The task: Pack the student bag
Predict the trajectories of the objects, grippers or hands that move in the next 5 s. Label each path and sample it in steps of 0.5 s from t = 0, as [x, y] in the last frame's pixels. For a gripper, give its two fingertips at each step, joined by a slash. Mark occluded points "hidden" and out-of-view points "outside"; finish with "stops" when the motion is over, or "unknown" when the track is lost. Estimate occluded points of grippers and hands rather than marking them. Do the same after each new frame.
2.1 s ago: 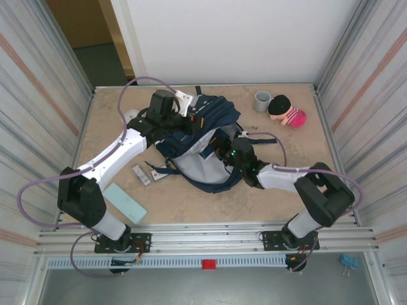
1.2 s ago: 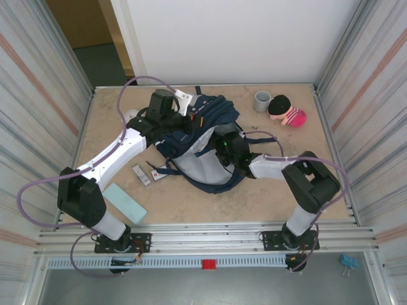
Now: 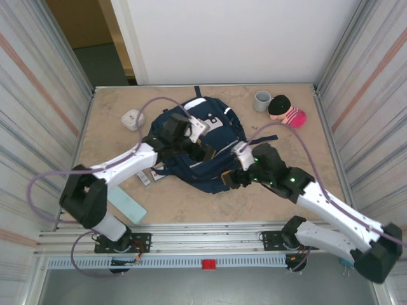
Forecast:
navy blue backpack: [201, 143] [202, 143] [203, 137] [203, 134] [203, 132] [201, 132] [199, 134] [199, 137] [199, 140] stops
robot's left gripper: [200, 142]/[213, 151] [163, 144]/[178, 146] [161, 154]/[174, 154] [167, 156]/[177, 156] [179, 157]/[180, 157] [185, 161]/[186, 161] [201, 169]/[202, 169] [196, 177]/[197, 177] [201, 182]/[202, 182] [214, 184]/[220, 188] [192, 163]/[198, 180]
robot's right gripper: [225, 173]/[239, 161] [213, 191]/[216, 177] [224, 165]/[224, 164] [232, 151]/[232, 150] [232, 149]/[232, 149] [224, 154]/[225, 154] [218, 160]/[220, 157] [233, 157]/[245, 166] [232, 168]/[235, 172] [234, 166]/[237, 170] [239, 156]/[249, 160]

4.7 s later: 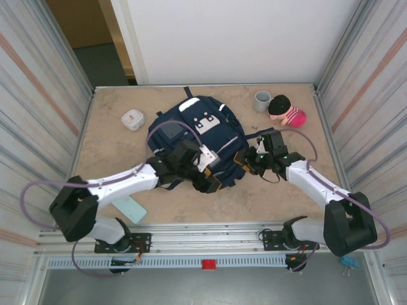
robot's left gripper: [210, 173]/[219, 184] [191, 166]/[194, 184] [199, 174]/[199, 182] [202, 180]/[202, 181] [202, 174]/[202, 174] [203, 176]/[204, 176] stops
robot's right gripper: [237, 159]/[243, 164] [237, 159]/[247, 162] [223, 163]/[233, 166] [206, 163]/[216, 163] [209, 169]/[218, 165] [208, 180]/[213, 166] [204, 179]/[205, 171] [206, 173]/[207, 170] [202, 170]/[203, 167] [201, 176]/[202, 166] [206, 169]/[206, 168]

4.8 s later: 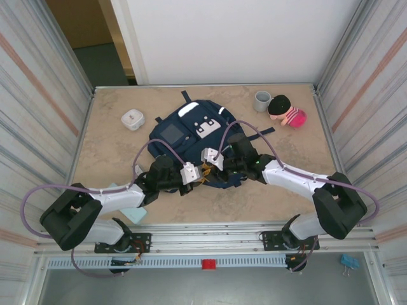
robot's left gripper: [205, 177]/[205, 178] [205, 178]/[205, 178] [205, 178]/[205, 178] [205, 177]/[205, 177] [206, 174]/[206, 174] [207, 175]/[207, 175] [208, 176]/[208, 176] [209, 174]/[209, 174] [208, 173]/[208, 174] [208, 171]/[208, 171] [208, 169]/[208, 170]
robot's right gripper: [202, 173]/[203, 168] [217, 163]/[217, 162] [205, 171]/[209, 163] [203, 169]/[203, 168] [219, 164]/[219, 164] [222, 172]/[222, 171] [221, 177]/[221, 176] [225, 175]/[225, 174] [232, 183]/[230, 174] [225, 177]/[232, 168] [217, 172]/[223, 168]

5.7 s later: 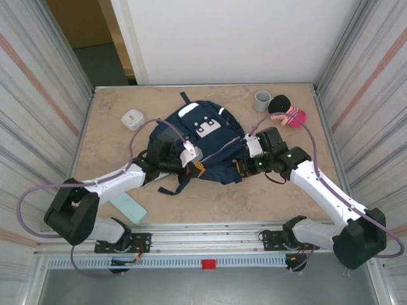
navy blue backpack: [200, 142] [198, 145] [197, 149] [195, 152] [195, 154] [195, 153] [195, 149] stops
robot's left gripper: [204, 169]/[204, 170] [210, 168]/[213, 185] [214, 176]/[214, 177] [197, 169]/[200, 185] [217, 166]/[223, 183] [218, 179]/[218, 180] [215, 171]/[215, 171] [216, 170]/[216, 171] [214, 169]/[214, 169] [210, 169]/[210, 170] [201, 165]/[206, 177]
robot's right gripper: [241, 166]/[241, 166] [232, 175]/[232, 175] [241, 169]/[242, 169] [237, 165]/[238, 165] [238, 165]/[239, 164] [238, 168]/[245, 169] [229, 166]/[237, 165] [225, 166]/[233, 166] [225, 166]/[227, 166] [231, 162]/[232, 162] [231, 164]/[231, 164]

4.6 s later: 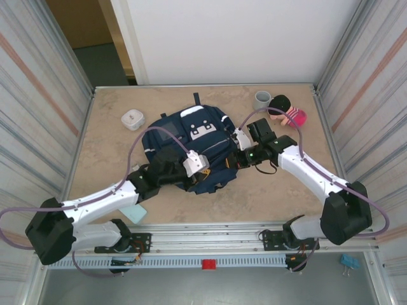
navy blue backpack: [192, 149] [192, 149] [192, 149] [192, 149] [192, 148] [191, 148] [190, 150] [189, 154] [189, 156] [190, 158] [191, 160]
robot's left gripper: [208, 170]/[209, 170] [202, 162]/[209, 176] [215, 165]/[218, 173] [205, 164]/[213, 187] [212, 158]/[221, 179] [221, 176]/[221, 178] [217, 194]/[217, 195] [210, 184]/[212, 199] [204, 168]/[209, 177] [196, 173]/[196, 174] [192, 178]/[193, 180]
robot's right gripper: [230, 162]/[231, 162] [229, 165]/[230, 165] [229, 162]/[230, 162] [227, 162]/[228, 162] [225, 161]/[226, 161] [225, 161]/[225, 162] [228, 174]/[228, 174] [224, 175]/[224, 175] [219, 175]/[219, 175] [236, 161]/[237, 161] [237, 153]/[238, 153]

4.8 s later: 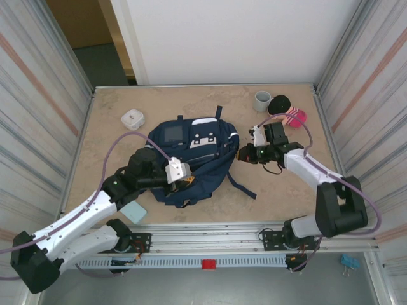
navy blue backpack: [191, 159] [192, 161] [193, 163] [192, 161] [193, 161] [196, 162] [195, 163] [190, 164] [188, 165] stops
robot's left gripper: [193, 177]/[193, 177] [189, 160]/[195, 180] [202, 166]/[205, 188] [209, 164]/[212, 183] [212, 170]/[212, 171] [220, 166]/[221, 167] [213, 160]/[214, 161] [199, 156]/[199, 157] [195, 158]/[195, 159] [193, 160]/[194, 161] [192, 162]/[193, 163]
robot's right gripper: [240, 155]/[241, 155] [243, 142]/[251, 143] [243, 156]/[252, 155] [242, 158]/[252, 157] [242, 157]/[252, 156] [249, 151]/[259, 151] [249, 153]/[260, 153] [237, 151]/[247, 148] [233, 148]/[242, 142] [226, 147]/[232, 141] [225, 146]/[229, 137]

